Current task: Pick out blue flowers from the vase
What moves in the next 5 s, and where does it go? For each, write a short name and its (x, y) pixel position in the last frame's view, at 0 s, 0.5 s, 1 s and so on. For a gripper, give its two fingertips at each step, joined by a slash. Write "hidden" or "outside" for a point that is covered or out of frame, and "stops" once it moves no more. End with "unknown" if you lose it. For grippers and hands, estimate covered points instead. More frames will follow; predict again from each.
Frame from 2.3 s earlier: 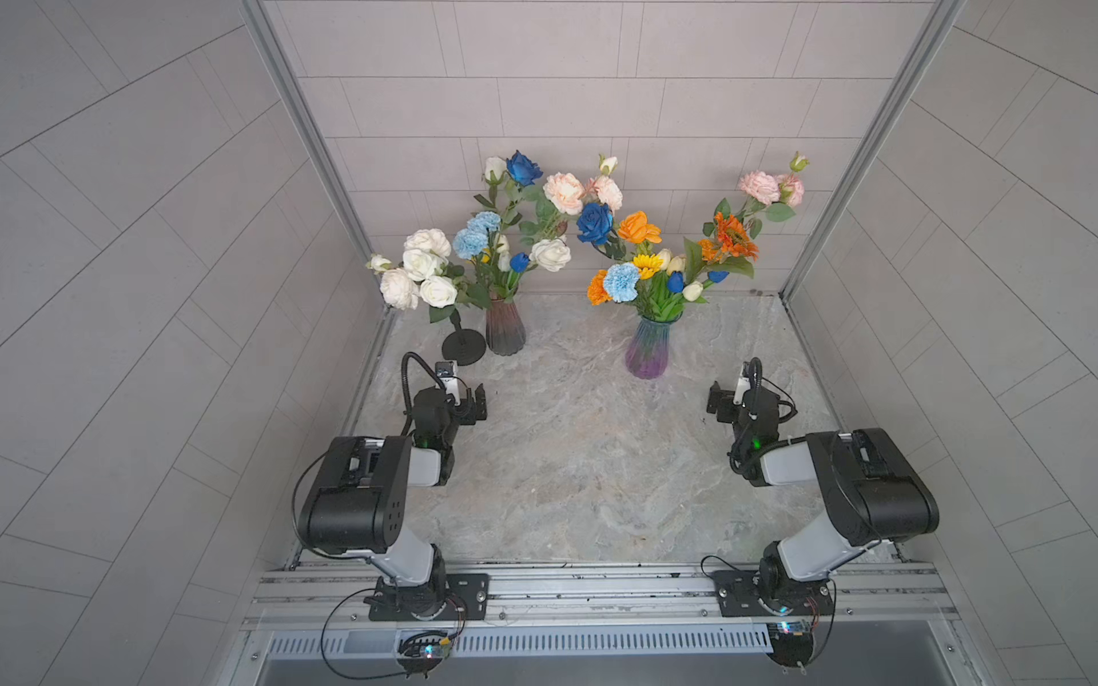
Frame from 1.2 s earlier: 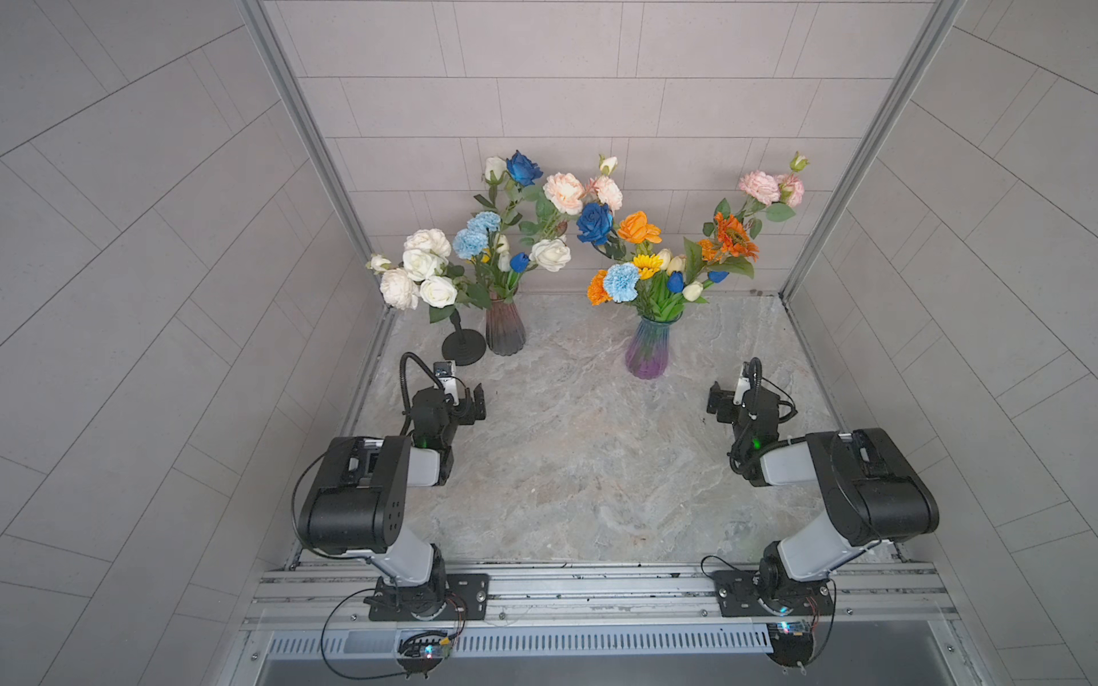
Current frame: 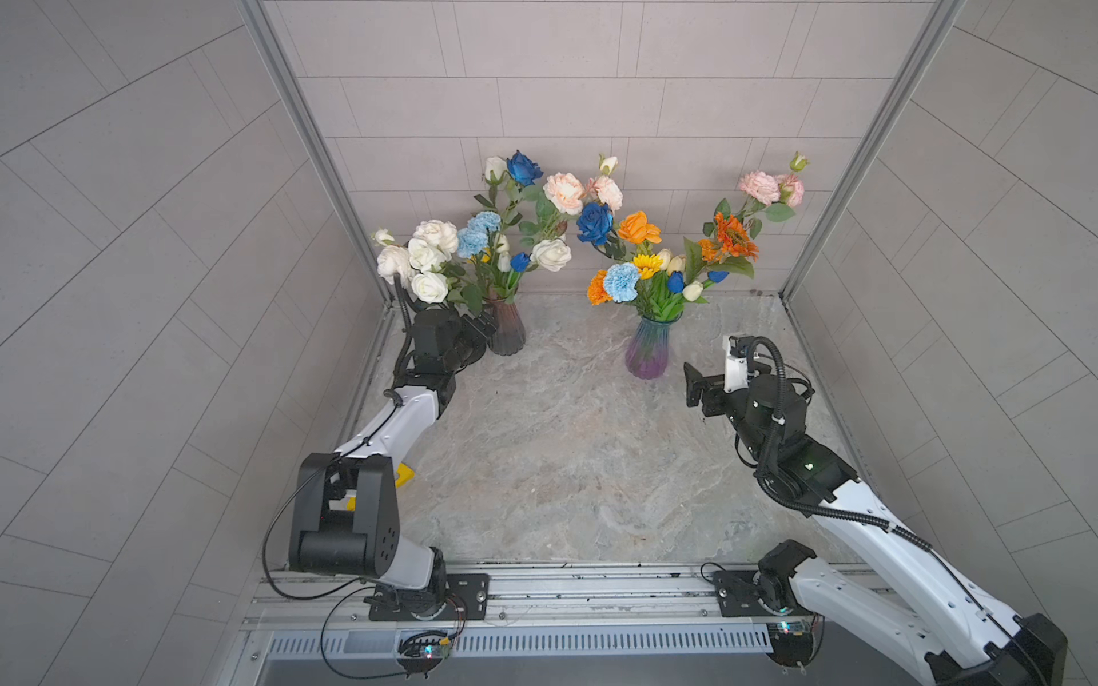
left gripper: (450, 298)/(492, 305) (450, 278)/(491, 285) (451, 269)/(491, 276) (452, 268)/(491, 274) (453, 268)/(491, 274) (447, 312)/(488, 320) (464, 329)/(507, 336) (488, 338)/(531, 343) (504, 336)/(548, 338) (491, 305)/(533, 303) (488, 292)/(526, 288)

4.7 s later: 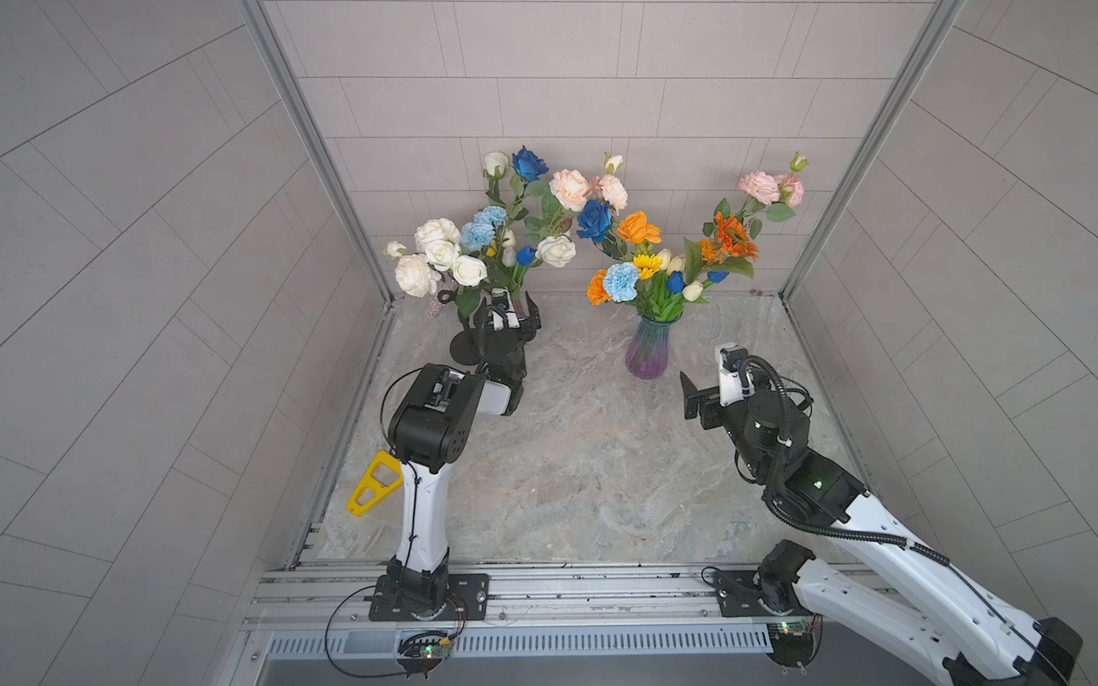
brown ribbed glass vase: (510, 321) (510, 321) (509, 313) (507, 307) (506, 303) (504, 301) (502, 299) (501, 303) (502, 318) (510, 339) (510, 359)
blue tulip: (518, 285) (518, 285) (516, 277) (516, 273) (515, 271) (514, 270) (511, 268) (511, 271) (513, 288) (524, 314) (524, 335)
long-stemmed blue rose: (516, 220) (516, 220) (514, 215) (512, 212) (511, 209) (511, 209) (509, 206) (508, 211) (512, 226) (529, 249) (532, 271)
left gripper: (486, 295)/(527, 292) (489, 290)/(525, 286) (492, 290)/(522, 286) (490, 283)/(521, 278) (489, 279)/(519, 274) (487, 277)/(518, 274) (485, 275)/(516, 271) (484, 280)/(515, 276) (485, 297)/(516, 293) (493, 320)/(524, 317) (494, 343)/(527, 341)
right gripper: (679, 372)/(731, 369) (683, 370)/(734, 367) (685, 370)/(737, 367) (687, 369)/(738, 367) (688, 369)/(739, 367) (688, 369)/(740, 367) (690, 371)/(742, 369) (691, 372)/(743, 370) (691, 372)/(743, 370) (685, 371)/(736, 368) (659, 367)/(708, 356)

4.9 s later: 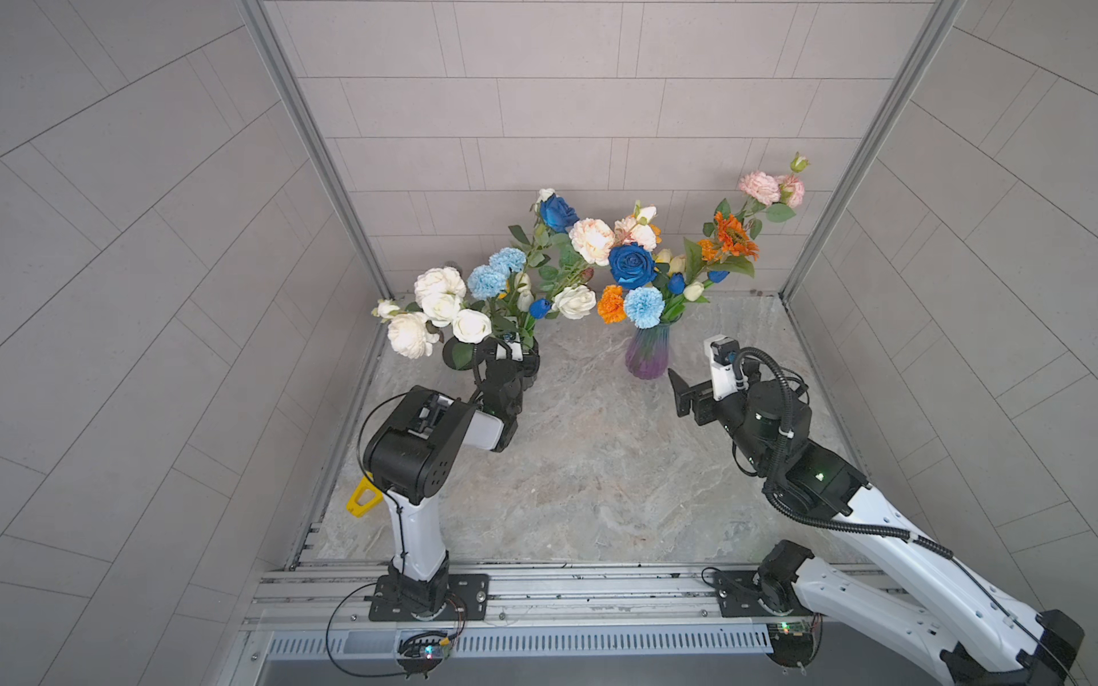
brown ribbed glass vase: (511, 357) (503, 370) stops
blue tulip: (525, 333) (518, 345) (510, 345) (502, 346) (501, 346) (506, 348) (504, 345) (505, 345) (506, 346) (506, 348) (508, 339)
long-stemmed blue rose: (534, 269) (527, 280) (510, 278) (494, 276) stops
left gripper: (496, 340)/(528, 338) (487, 355)/(520, 353) (482, 357)/(514, 354) (476, 360)/(509, 355) stops
right gripper: (667, 369)/(717, 360) (624, 360)/(669, 341) (602, 363)/(645, 343) (579, 366)/(621, 344) (539, 357)/(564, 334) (501, 360)/(522, 340) (489, 343)/(508, 328) (490, 334)/(509, 321) (492, 326)/(509, 315) (496, 323)/(508, 316) (500, 310)/(507, 304)

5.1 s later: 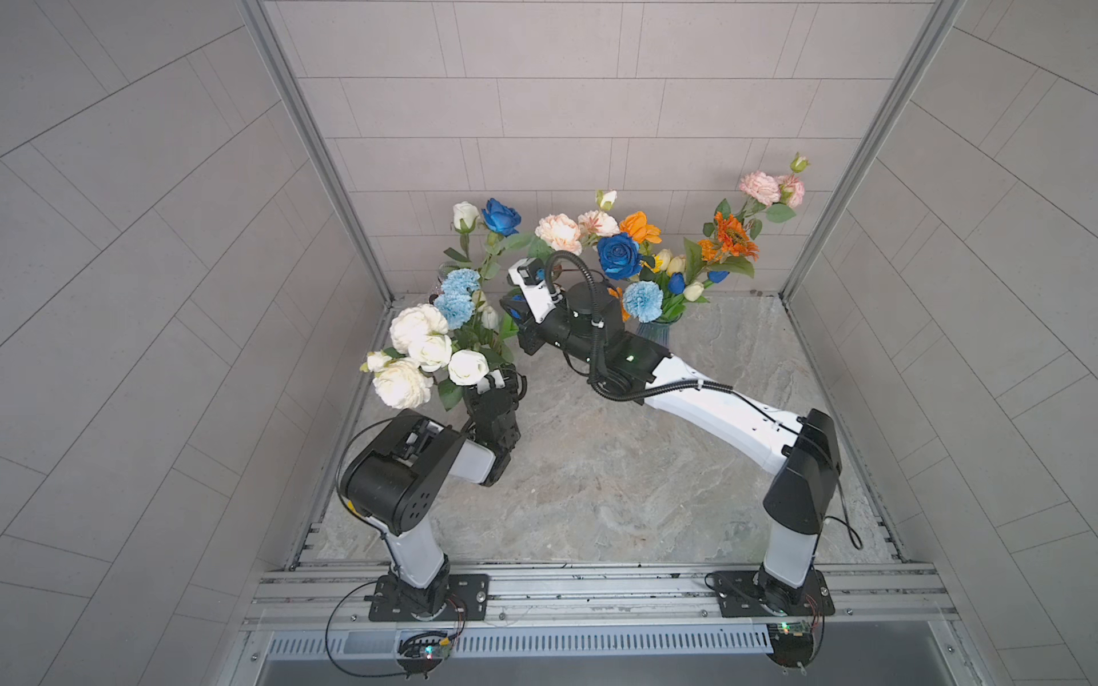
blue tulip: (510, 333) (551, 325) (614, 346) (608, 396) (593, 421) (584, 426) (575, 430) (564, 424) (561, 429) (549, 431) (538, 428)
right gripper: (501, 302)/(508, 297) (548, 284)/(555, 278) (610, 309)/(619, 302) (607, 350)/(612, 344) (596, 372)/(599, 366) (591, 379)/(593, 372) (584, 383)/(586, 377) (565, 377)/(567, 371) (561, 382)/(562, 376) (545, 378)/(548, 368) (542, 385)/(552, 367)

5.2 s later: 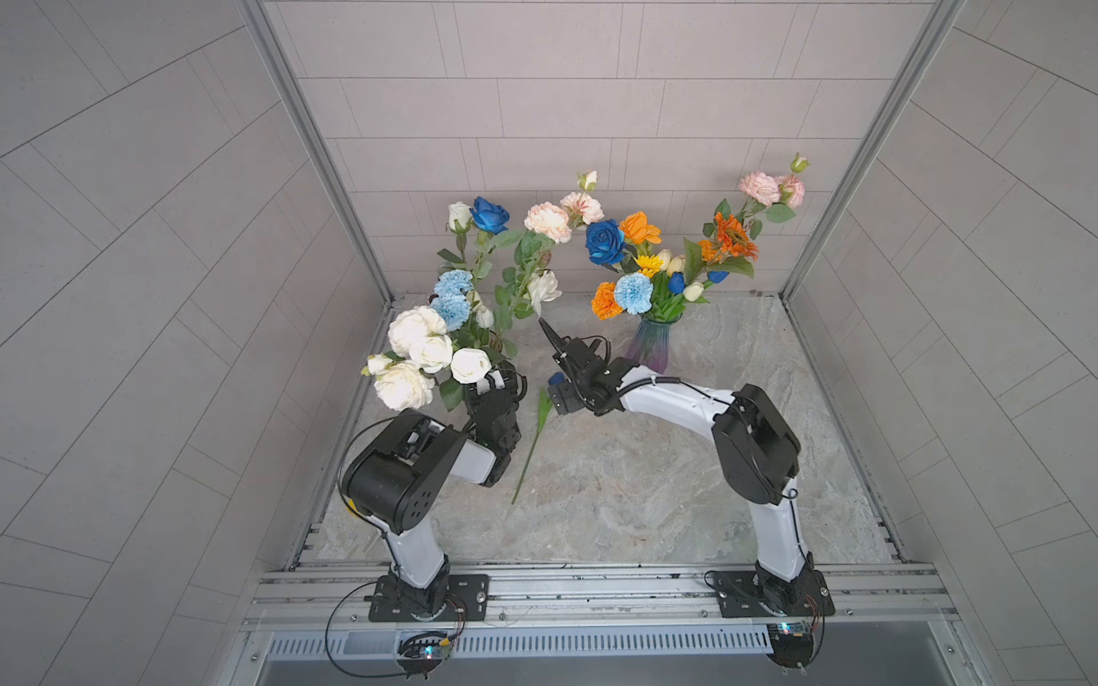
left gripper: (480, 367)/(513, 362) (480, 368)/(512, 363) (479, 370)/(511, 365) (479, 370)/(511, 365) (479, 373)/(512, 368) (481, 379)/(514, 374) (484, 384)/(517, 378) stops
right gripper: (547, 393)/(563, 372) (555, 367)/(572, 351) (505, 307)/(524, 292) (479, 291)/(498, 275) (475, 290)/(491, 276) (473, 287)/(482, 278) (472, 284)/(476, 278) (475, 275)/(479, 270) (475, 264)/(481, 258) (475, 261)/(487, 251) (474, 258)/(492, 245)

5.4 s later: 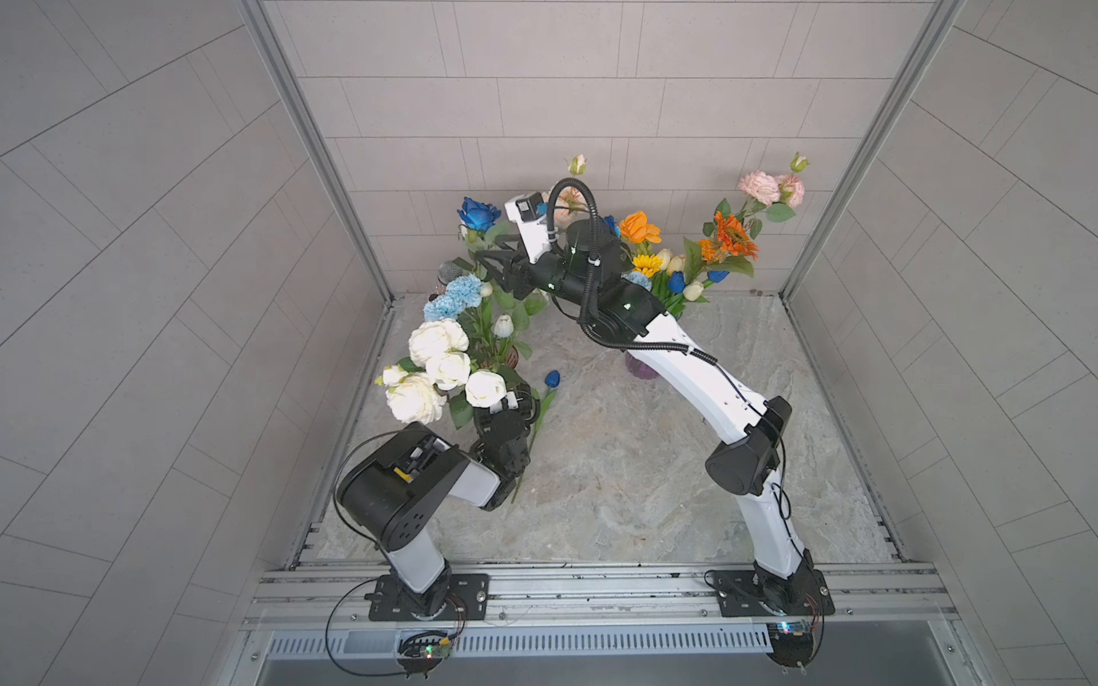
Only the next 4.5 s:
long-stemmed blue rose: (487, 278) (487, 278) (488, 278) (492, 277) (495, 270) (506, 248) (521, 218) (619, 168) (689, 225) (697, 285)
right gripper: (474, 256)/(496, 240) (470, 256)/(492, 241) (472, 258)/(491, 244) (473, 253)/(486, 244) (478, 243)/(483, 238) (489, 224)/(494, 218) (507, 194)/(512, 187) (605, 147)/(615, 136) (678, 199)/(687, 188) (707, 259)/(714, 252)

